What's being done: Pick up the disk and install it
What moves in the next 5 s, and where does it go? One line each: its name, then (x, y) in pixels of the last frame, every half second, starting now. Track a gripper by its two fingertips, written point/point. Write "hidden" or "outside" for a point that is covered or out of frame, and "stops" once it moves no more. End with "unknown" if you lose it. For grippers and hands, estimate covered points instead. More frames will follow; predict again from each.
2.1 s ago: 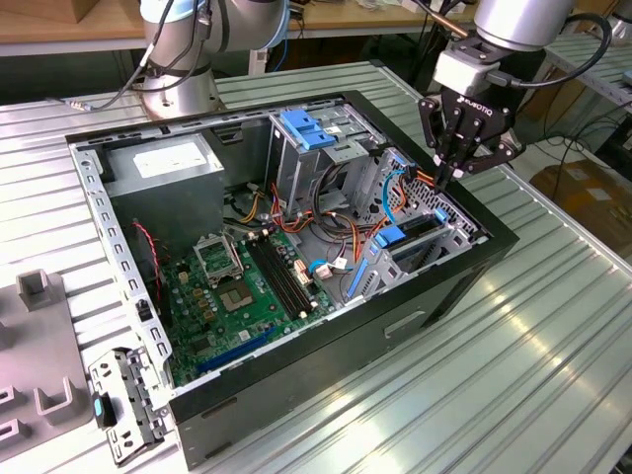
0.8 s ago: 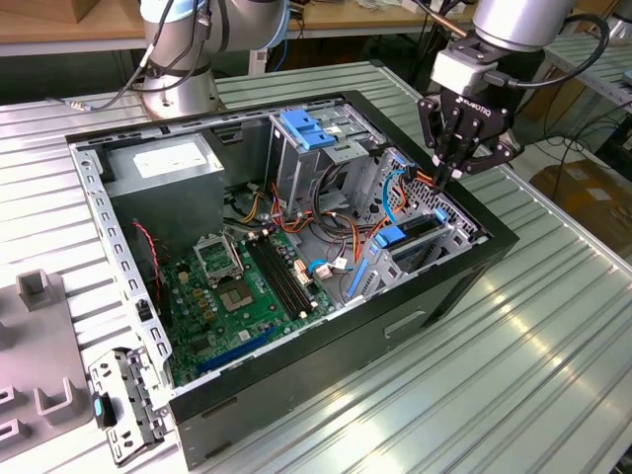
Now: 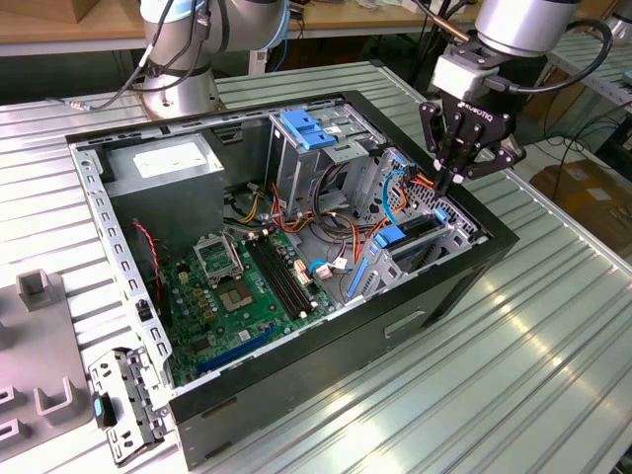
power connector with multicolored wires: (433, 187) (429, 190) (425, 193) (421, 197) (419, 199) (417, 202) (417, 203) stops
gripper: (442, 186)/(446, 189) (440, 188)/(444, 191) (435, 191)/(439, 194) (431, 195)/(435, 198) (428, 199)/(431, 202) (426, 202)/(429, 205) (425, 203)/(428, 206) stops

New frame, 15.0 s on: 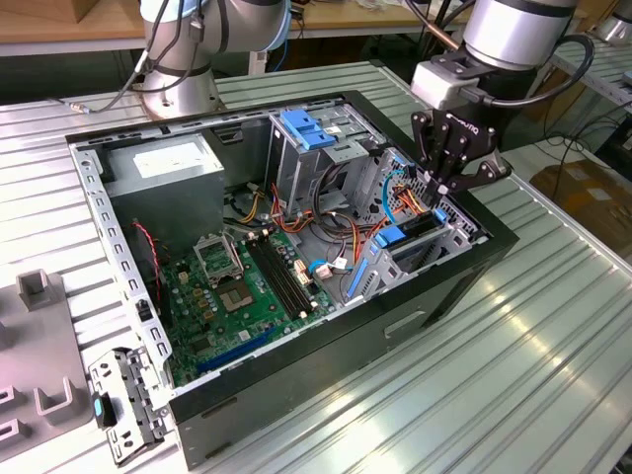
gripper: (432, 199)/(432, 200) (432, 199)/(433, 199) (433, 198)/(433, 198) (433, 197)/(433, 198) (434, 197)/(434, 197) (434, 196)/(434, 196) (435, 194)/(435, 194) (435, 193)/(435, 193) (431, 194)/(431, 195) (434, 186)/(434, 186) (437, 180)/(437, 180)

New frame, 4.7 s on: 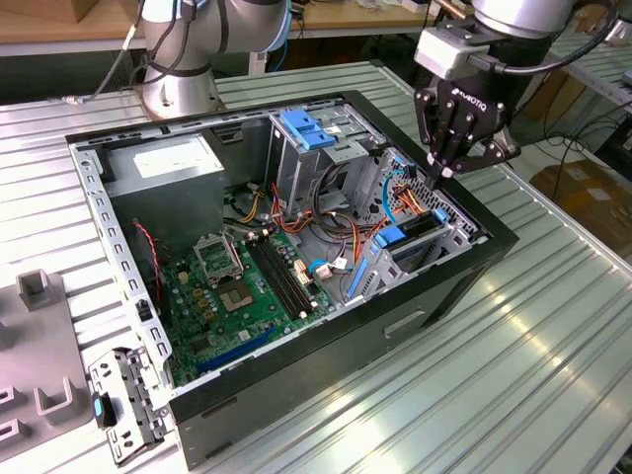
gripper: (436, 183)/(436, 183) (432, 181)/(432, 181) (424, 178)/(424, 178) (414, 168)/(415, 168) (411, 163)/(412, 163) (411, 158)/(412, 159) (412, 157)/(420, 163) (408, 161)/(416, 167) stops

